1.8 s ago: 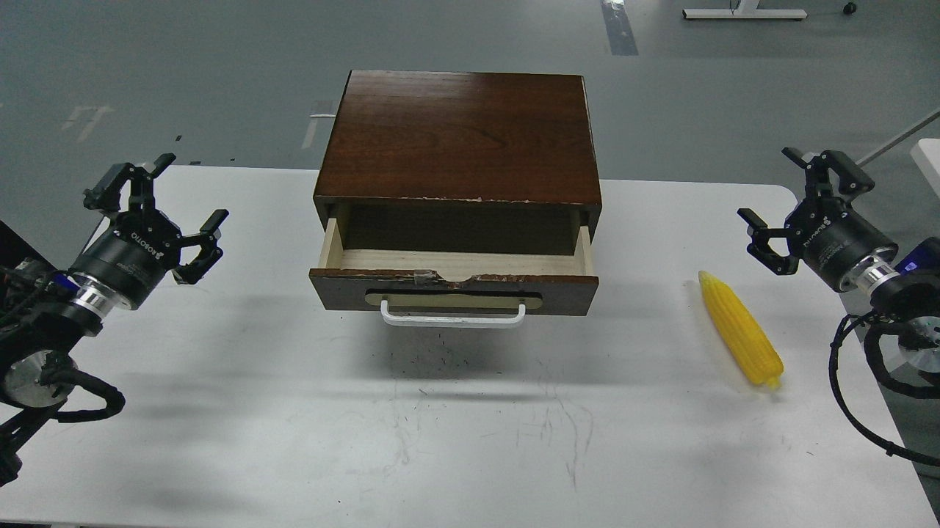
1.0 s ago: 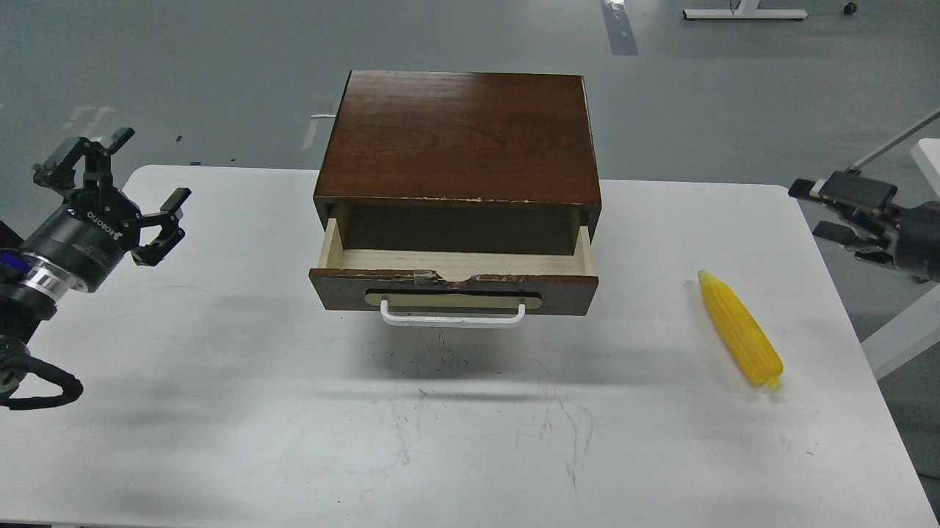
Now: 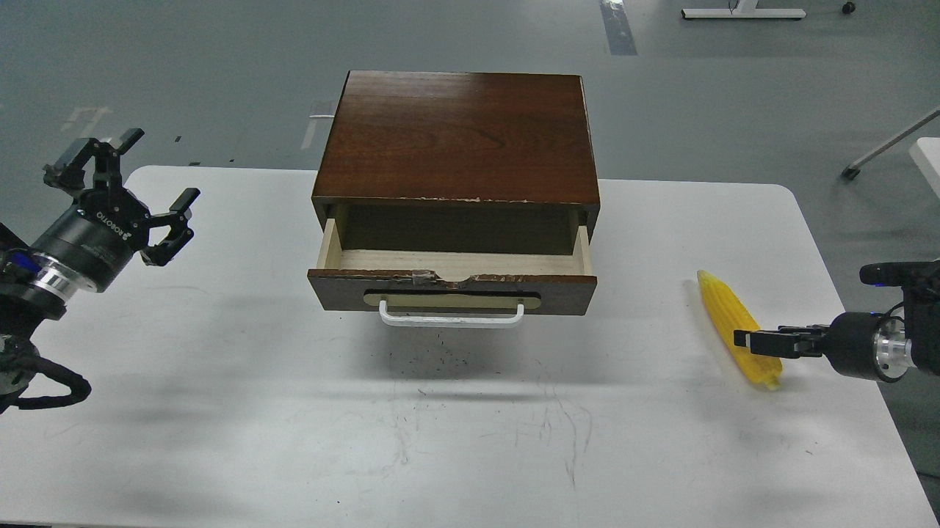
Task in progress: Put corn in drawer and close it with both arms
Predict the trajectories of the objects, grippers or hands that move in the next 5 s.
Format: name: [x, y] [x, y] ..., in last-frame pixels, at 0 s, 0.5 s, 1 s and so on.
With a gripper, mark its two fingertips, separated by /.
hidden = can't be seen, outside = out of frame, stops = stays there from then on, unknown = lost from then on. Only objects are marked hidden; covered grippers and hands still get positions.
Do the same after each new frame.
yellow corn cob: [742, 330] [746, 270] [669, 204] [518, 150] [458, 193] [455, 224] [466, 241] [479, 261] stops
robot's left gripper: [129, 128]/[185, 182] [128, 127]/[184, 181] [132, 122]/[189, 177] [115, 106]/[176, 163] [113, 105]/[174, 163] [110, 104]/[170, 162] [108, 103]/[169, 161] [109, 103]/[170, 161] [121, 108]/[181, 164] [109, 93]/[169, 152] outside
robot's right gripper: [740, 333]/[765, 332] [742, 320]/[751, 319] [720, 126]/[730, 123] [524, 141]/[531, 129] [471, 219]/[475, 204] [476, 248]/[482, 214] [479, 262]/[491, 201] [507, 70]/[553, 48] [734, 20]/[719, 82] [757, 141]/[721, 195] [752, 153]/[717, 206]

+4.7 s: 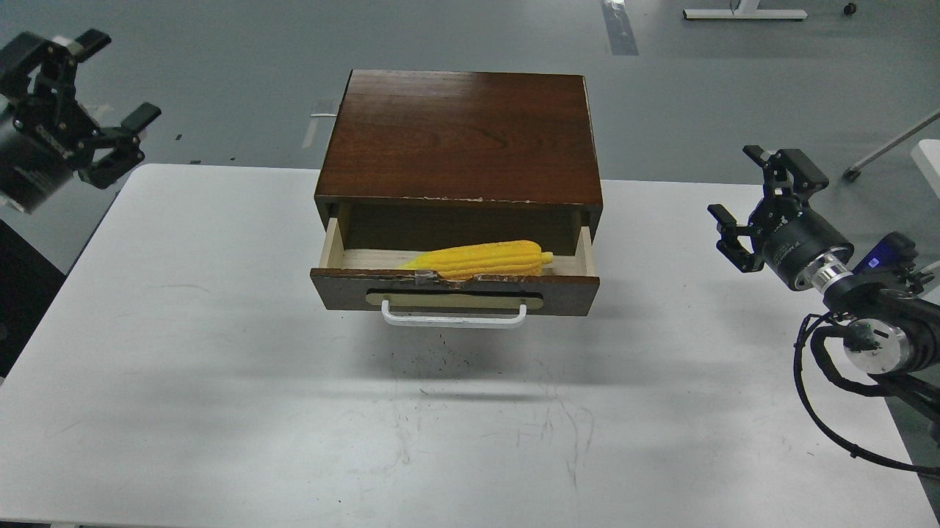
yellow corn cob: [479, 261] [479, 261] [479, 261] [479, 261] [479, 261] [479, 261] [479, 261] [479, 261] [477, 246] [476, 235] hidden
wooden drawer with white handle: [455, 268] [455, 268] [455, 268] [455, 268] [455, 268] [455, 268] [455, 268] [455, 268] [454, 254] [455, 237] [455, 226]
robot's left gripper: [91, 27]/[145, 97] [318, 3]/[319, 40] [491, 262]/[491, 262] [453, 390]/[453, 390] [454, 380]/[454, 380] [444, 352]/[444, 352] [443, 337]/[443, 337] [442, 325]/[442, 325] [436, 296]/[436, 296] [438, 276]/[438, 276] [434, 261]/[434, 261]
robot's right gripper: [753, 151]/[718, 204] [754, 153]/[719, 206] [764, 155]/[730, 209] [765, 165]/[731, 218] [765, 167]/[731, 220] [764, 173]/[731, 225] [763, 173]/[730, 226] [762, 176]/[729, 228] [762, 178]/[729, 231] [763, 182]/[730, 234] [762, 188]/[730, 240]

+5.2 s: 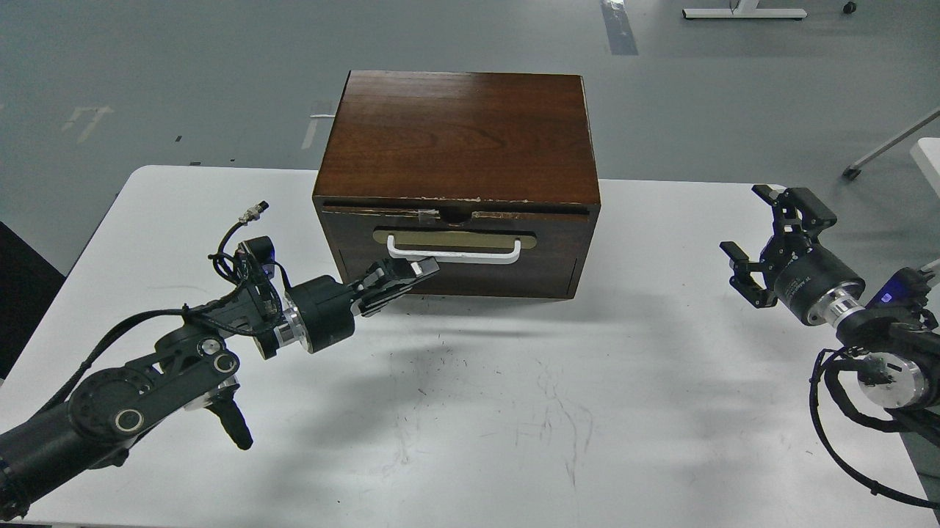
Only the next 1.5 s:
robot's left gripper: [435, 257]/[435, 257] [432, 249]/[432, 249] [435, 255]/[435, 255] [398, 232]/[400, 271]

